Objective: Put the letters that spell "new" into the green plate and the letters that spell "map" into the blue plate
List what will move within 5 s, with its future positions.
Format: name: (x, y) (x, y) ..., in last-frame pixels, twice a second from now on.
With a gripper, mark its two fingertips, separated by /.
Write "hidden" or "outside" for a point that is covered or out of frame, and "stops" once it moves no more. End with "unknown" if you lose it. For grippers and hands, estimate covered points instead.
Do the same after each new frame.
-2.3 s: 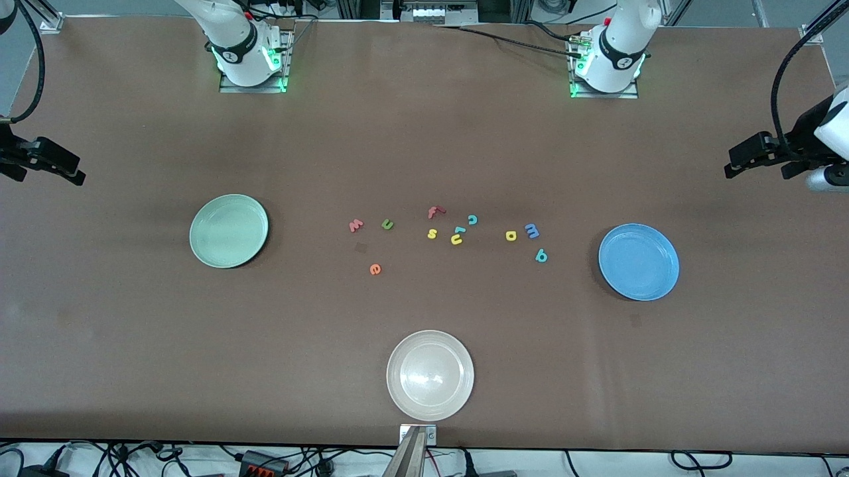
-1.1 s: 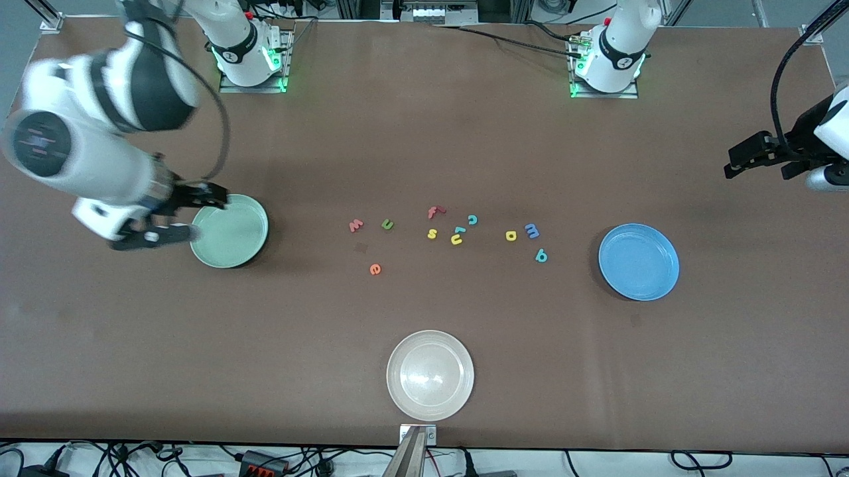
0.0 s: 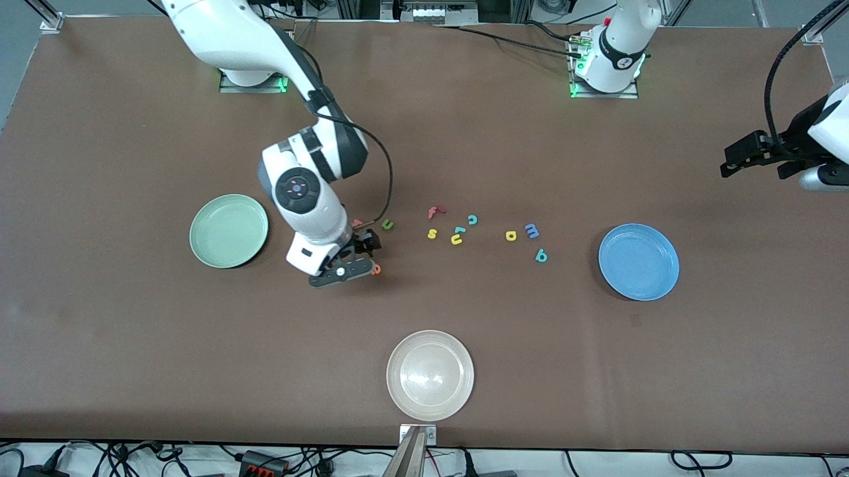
robot's left gripper: (724, 172)/(776, 174) (681, 187)/(729, 191) (598, 232)/(638, 240) (538, 245)/(573, 257) (529, 248)/(559, 260) (531, 258)/(552, 268) (534, 255)/(549, 261) (533, 252)/(542, 255) (575, 247)/(586, 251) (652, 252)/(663, 256) (636, 250)/(656, 259)
robot's right gripper: (333, 265)/(369, 254) (355, 270)/(384, 261) (362, 271)/(388, 262) (364, 271)/(387, 264) (365, 271)/(386, 264) (370, 271)/(380, 267) (348, 270)/(358, 268) (263, 256)/(275, 255) (233, 226)/(244, 225) (239, 223)/(250, 223) (233, 228)/(254, 227)

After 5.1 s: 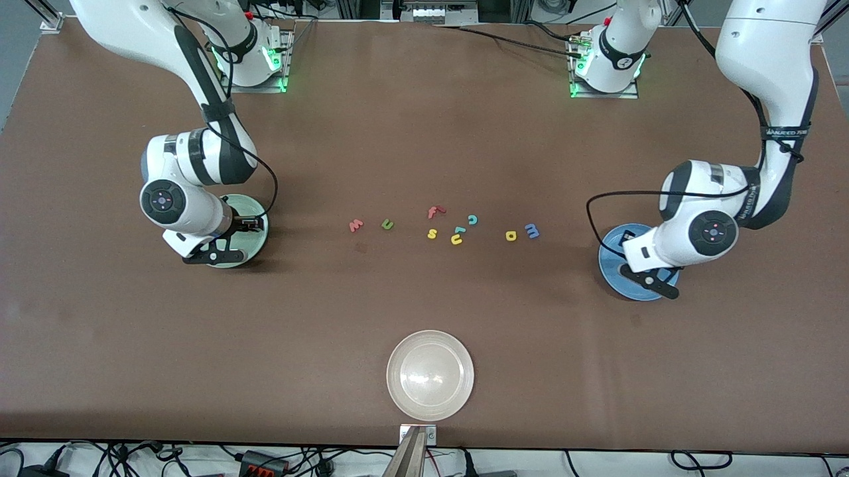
blue letter m: (532, 231) (532, 231) hidden hidden hidden hidden hidden hidden hidden (629, 246) (629, 246)
robot's left gripper: (628, 248)/(651, 259) (561, 230)/(598, 231) (530, 228)/(563, 219) (521, 232)/(543, 226) (524, 233)/(541, 229) (530, 235)/(538, 232) (567, 233)/(577, 232) (629, 241)/(639, 240) (619, 243)/(649, 243) (623, 241)/(662, 241) (588, 237)/(627, 236)
robot's right gripper: (230, 230)/(255, 229) (297, 229)/(333, 219) (357, 224)/(387, 210) (373, 233)/(395, 215) (376, 233)/(393, 216) (380, 230)/(392, 218) (381, 230)/(391, 220) (382, 235)/(389, 228) (292, 246)/(302, 242) (234, 221)/(245, 218) (224, 218)/(235, 216)

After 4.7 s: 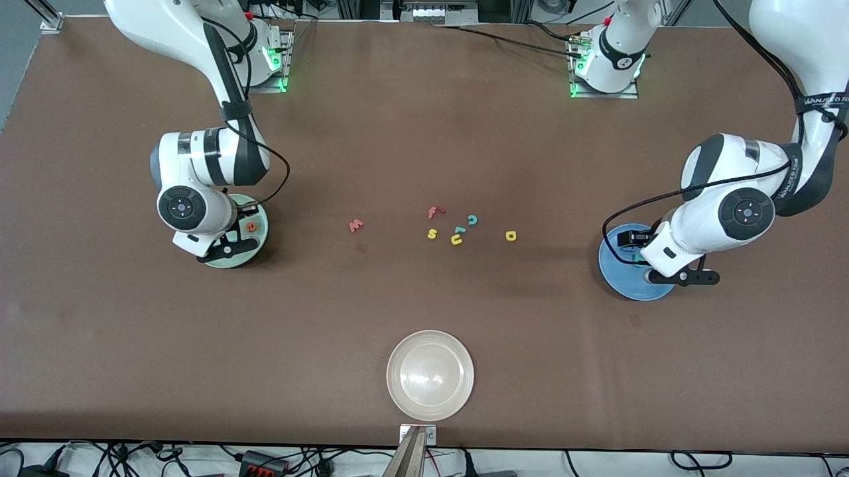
yellow letter a: (511, 236) (511, 236) hidden hidden hidden hidden hidden hidden (614, 260) stops
robot's left gripper: (626, 243)/(667, 243) (560, 236)/(597, 236) (507, 233)/(542, 235) (503, 233)/(535, 235) (504, 231)/(521, 233) (509, 235)/(519, 236) (546, 239)/(556, 240) (634, 247)/(645, 250) (638, 255)/(671, 263) (666, 247)/(713, 255) (715, 215)/(767, 219)
robot's right gripper: (230, 218)/(240, 215) (225, 221)/(235, 219) (219, 229)/(241, 225) (268, 245)/(303, 232) (304, 237)/(340, 229) (319, 244)/(343, 218) (334, 245)/(339, 211) (354, 240)/(352, 207) (355, 241)/(351, 209) (363, 236)/(356, 209) (364, 235)/(355, 213)

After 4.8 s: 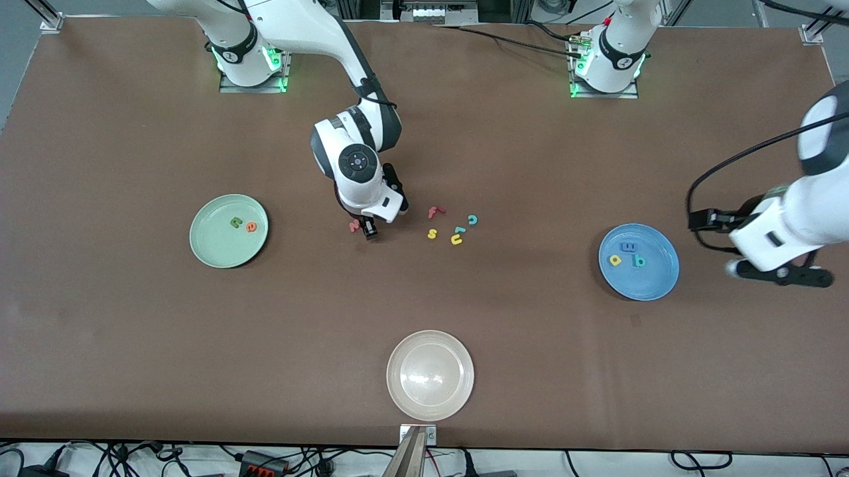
robot's left gripper: (694, 226)/(745, 232) (732, 205)/(785, 210) (720, 184)/(774, 186) (711, 173)/(765, 175) (700, 163)/(754, 166) stops
robot's right gripper: (367, 233)/(358, 209) (363, 235)/(353, 213) (358, 233)/(348, 213) (357, 233)/(350, 218) (357, 235)/(350, 220) (356, 232)/(352, 224) (335, 231)/(332, 222) (239, 237)/(240, 227) (224, 220)/(225, 211) (209, 219)/(211, 209) (213, 228)/(214, 218)

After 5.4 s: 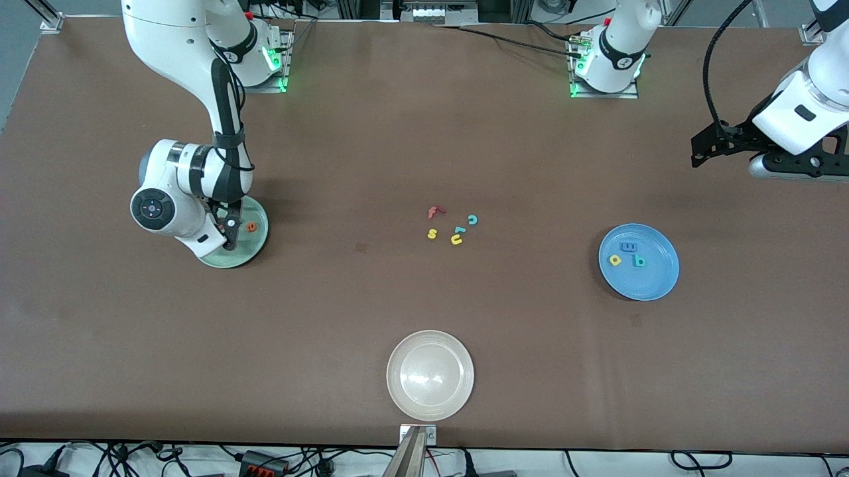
robot's right gripper: (214, 239)/(218, 209) (215, 252)/(225, 218) (213, 256)/(236, 228) (229, 250)/(261, 233) (227, 243)/(264, 235) (156, 223)/(202, 218) (67, 208)/(120, 211) (5, 196)/(59, 203) (14, 190)/(67, 195) (25, 175)/(77, 180) (23, 175)/(75, 181)

